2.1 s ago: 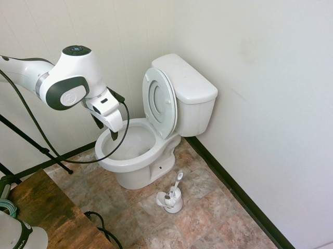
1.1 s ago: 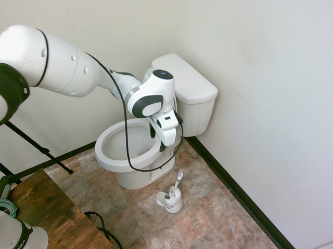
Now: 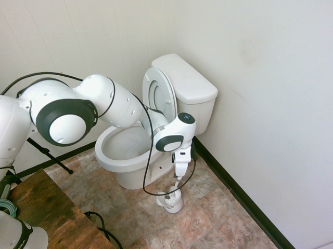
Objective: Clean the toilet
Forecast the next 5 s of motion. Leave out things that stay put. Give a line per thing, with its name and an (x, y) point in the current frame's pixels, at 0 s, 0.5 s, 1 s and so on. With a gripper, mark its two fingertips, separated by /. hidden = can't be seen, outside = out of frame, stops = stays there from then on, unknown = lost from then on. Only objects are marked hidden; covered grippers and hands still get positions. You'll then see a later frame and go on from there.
white toilet brush: (173, 190) (173, 190) (173, 190) (173, 190) (173, 190) (174, 190) (174, 190) (173, 193) (172, 195) (168, 193) (159, 174)
robot gripper: (176, 180)/(174, 166) (177, 181)/(176, 166) (179, 181)/(177, 168) (180, 181)/(179, 170) (180, 180)/(180, 173) (181, 180)/(180, 175) (182, 180)/(181, 176) (176, 189)/(176, 185) (172, 192)/(172, 188) (168, 189)/(167, 185) (157, 170)/(156, 166)

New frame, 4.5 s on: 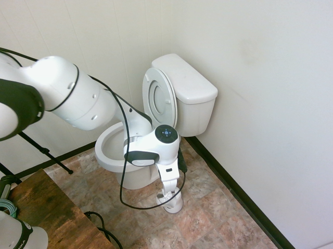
white toilet brush: (168, 193) (158, 173) (147, 153) (126, 132) (124, 128) (132, 130) (139, 133) (139, 134) (137, 133) (131, 137) (123, 144)
robot gripper: (168, 189)/(167, 185) (156, 168)/(155, 165) (142, 147)/(141, 144) (119, 126)/(117, 124) (118, 120)/(116, 118) (125, 119)/(123, 117) (132, 120)/(130, 117) (133, 119)/(131, 116) (131, 117)/(129, 115) (123, 122)/(121, 120) (114, 130)/(111, 127)

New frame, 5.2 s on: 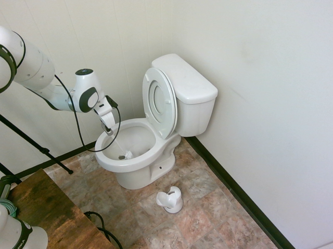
white toilet brush: (120, 147) (134, 148) (141, 138) (137, 131) (127, 134) (129, 134) (133, 129) (149, 139) (163, 159) (165, 174) (163, 184)
robot gripper: (110, 133)/(108, 130) (127, 135)/(125, 133) (136, 123)/(134, 121) (132, 114)/(129, 112) (120, 117)/(118, 115) (120, 116)/(118, 114) (122, 111)/(120, 109) (139, 122)/(137, 120) (156, 143)/(155, 140) (162, 159)/(160, 155) (161, 169)/(160, 166)

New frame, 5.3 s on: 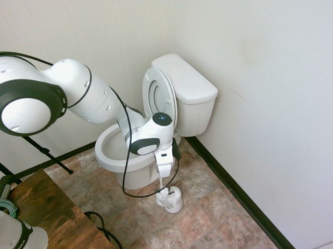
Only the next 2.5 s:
white toilet brush: (161, 187) (169, 190) (170, 189) (171, 188) stops
robot gripper: (161, 173)/(160, 170) (168, 177)/(167, 174) (171, 176)/(170, 173) (174, 175)/(173, 172) (177, 178)/(176, 171) (180, 180)/(178, 170)

